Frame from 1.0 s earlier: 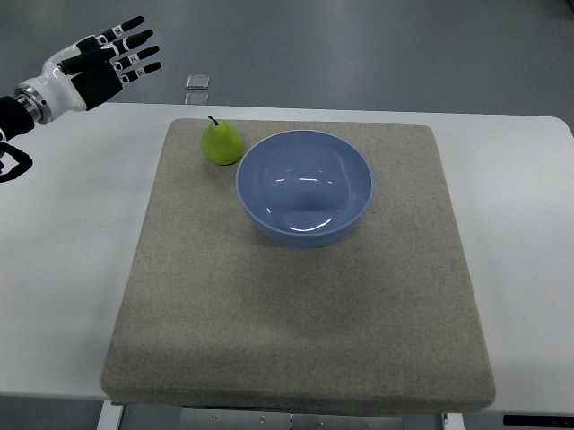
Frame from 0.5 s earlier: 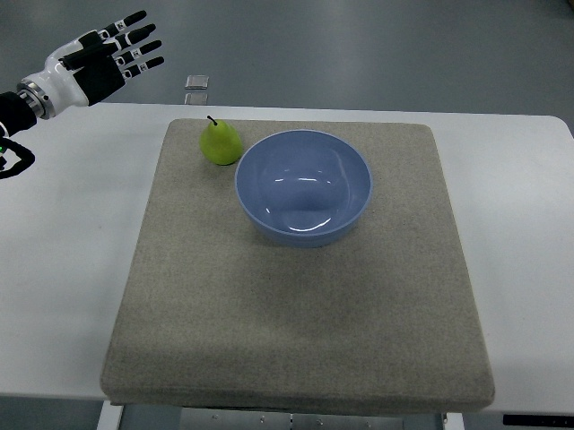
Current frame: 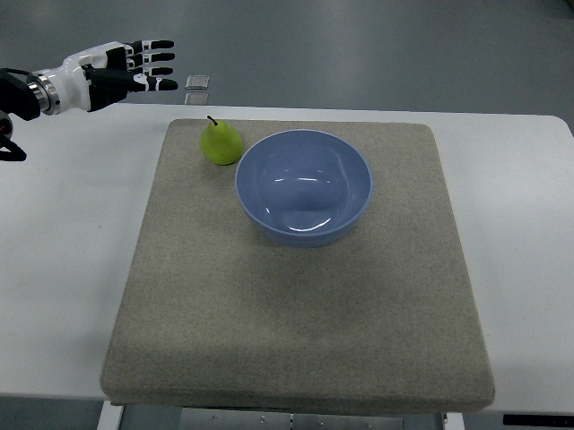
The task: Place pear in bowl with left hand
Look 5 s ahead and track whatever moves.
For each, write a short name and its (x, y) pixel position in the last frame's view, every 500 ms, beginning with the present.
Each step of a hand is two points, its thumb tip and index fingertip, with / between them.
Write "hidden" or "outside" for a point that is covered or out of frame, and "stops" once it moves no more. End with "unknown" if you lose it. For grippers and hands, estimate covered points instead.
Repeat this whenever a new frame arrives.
green pear: (222, 143) (222, 143) (222, 143) (222, 143) (222, 144) (222, 146) (220, 138) (222, 111) (271, 134) (292, 165) (301, 186)
white and black robot hand: (177, 85)/(172, 44) (189, 135)/(203, 74) (202, 146)/(219, 87) (216, 158)/(236, 101) (218, 169)/(239, 112) (224, 173)/(244, 122) (225, 162)/(239, 127) (226, 136)/(244, 100) (266, 163)/(300, 127) (285, 194)/(323, 161) (297, 195)/(335, 151)

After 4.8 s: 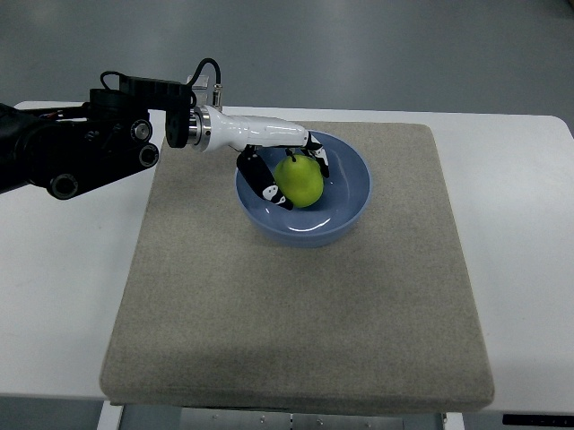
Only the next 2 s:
green pear: (298, 180) (306, 193) (311, 200) (305, 188) (305, 188)
white and black robot hand: (291, 208)/(327, 176) (303, 180)/(345, 122) (304, 132)/(338, 64) (259, 29)/(244, 1) (212, 35)/(198, 5)

